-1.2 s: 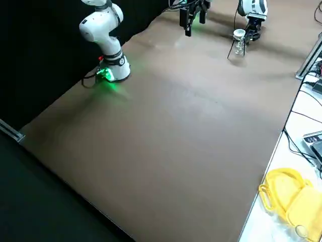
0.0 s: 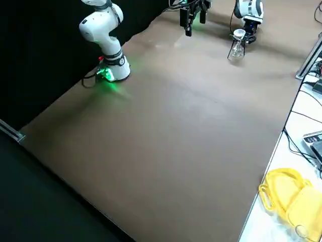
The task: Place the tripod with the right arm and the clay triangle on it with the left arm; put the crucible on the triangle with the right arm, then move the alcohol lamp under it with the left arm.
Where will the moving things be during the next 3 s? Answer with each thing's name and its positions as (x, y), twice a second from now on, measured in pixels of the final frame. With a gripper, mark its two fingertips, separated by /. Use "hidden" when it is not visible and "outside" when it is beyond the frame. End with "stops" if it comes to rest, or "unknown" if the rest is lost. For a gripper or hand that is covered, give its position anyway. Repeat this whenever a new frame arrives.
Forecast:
robot's left gripper: (241, 44)/(244, 45) (241, 43)/(248, 45) (254, 31)/(267, 34) (267, 16)/(280, 20) (275, 2)/(288, 7) outside outside

